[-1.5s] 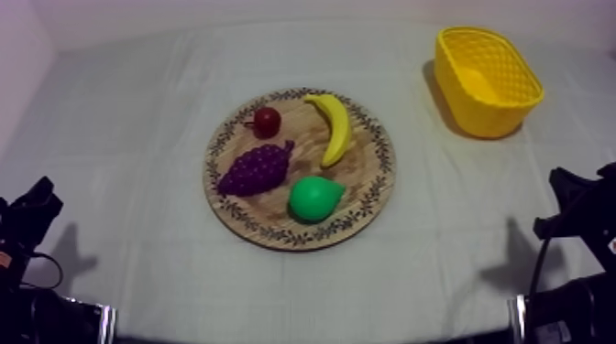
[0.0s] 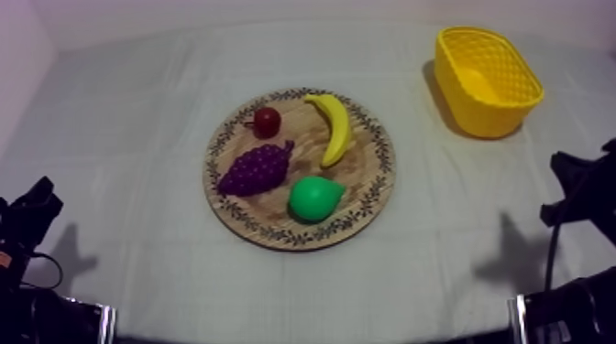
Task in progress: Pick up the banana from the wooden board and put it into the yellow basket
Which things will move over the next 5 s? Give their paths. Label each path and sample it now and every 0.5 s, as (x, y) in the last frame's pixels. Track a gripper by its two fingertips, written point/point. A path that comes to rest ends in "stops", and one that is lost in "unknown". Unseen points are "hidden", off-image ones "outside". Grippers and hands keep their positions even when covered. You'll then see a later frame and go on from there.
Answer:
yellow banana: (337, 128) (337, 128) (337, 128) (337, 128) (337, 128) (337, 128) (337, 128) (337, 128) (337, 128) (338, 128) (346, 112)
robot's right gripper: (555, 158)/(555, 158) (541, 77)/(541, 76) (476, 24)/(477, 24) (400, 5)/(401, 5) (355, 11)/(359, 9) (327, 16)/(360, 3) (307, 51)/(370, 25) (309, 94)/(364, 70) (310, 119)/(357, 97) (314, 132)/(351, 113) (328, 113)/(346, 105)

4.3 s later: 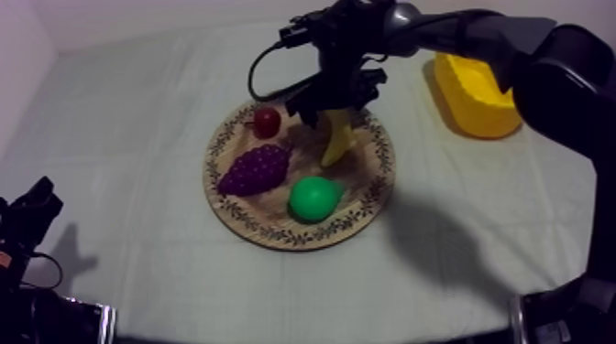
yellow banana: (337, 128) (341, 123) (367, 91) (446, 43) (500, 43) (496, 65) (486, 80) (484, 82) (483, 83) stops
robot's right gripper: (311, 126)/(354, 106) (325, 126)/(343, 118) (348, 81)/(368, 74) (438, 35)/(458, 32) (494, 39)/(512, 39) (478, 51)/(512, 50) (502, 41)/(525, 44) (556, 58)/(559, 60) (553, 146)/(555, 146) (545, 176)/(546, 176) (545, 177)/(546, 177)

